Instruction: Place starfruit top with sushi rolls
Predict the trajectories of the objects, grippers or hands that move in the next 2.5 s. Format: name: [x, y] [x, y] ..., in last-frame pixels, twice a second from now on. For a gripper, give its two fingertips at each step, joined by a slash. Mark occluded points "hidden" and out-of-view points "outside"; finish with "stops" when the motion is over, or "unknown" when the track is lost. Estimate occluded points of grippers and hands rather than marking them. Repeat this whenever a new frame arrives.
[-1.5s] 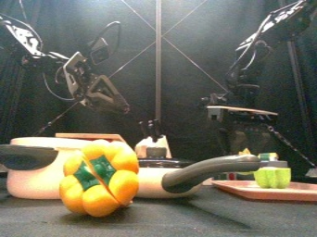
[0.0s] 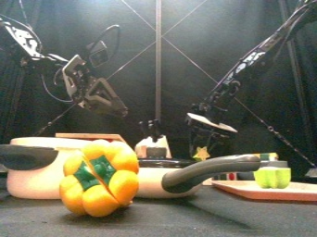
yellow starfruit top: [202, 154] hidden hidden [205, 165] hidden hidden
sushi roll: [228, 176] [228, 176] [233, 176] [237, 176] stops
right gripper: [194, 155]/[209, 157] [197, 167]/[211, 169] [199, 169]/[213, 170] [198, 167]/[213, 168] [191, 167]/[221, 169] [191, 167]/[221, 169]

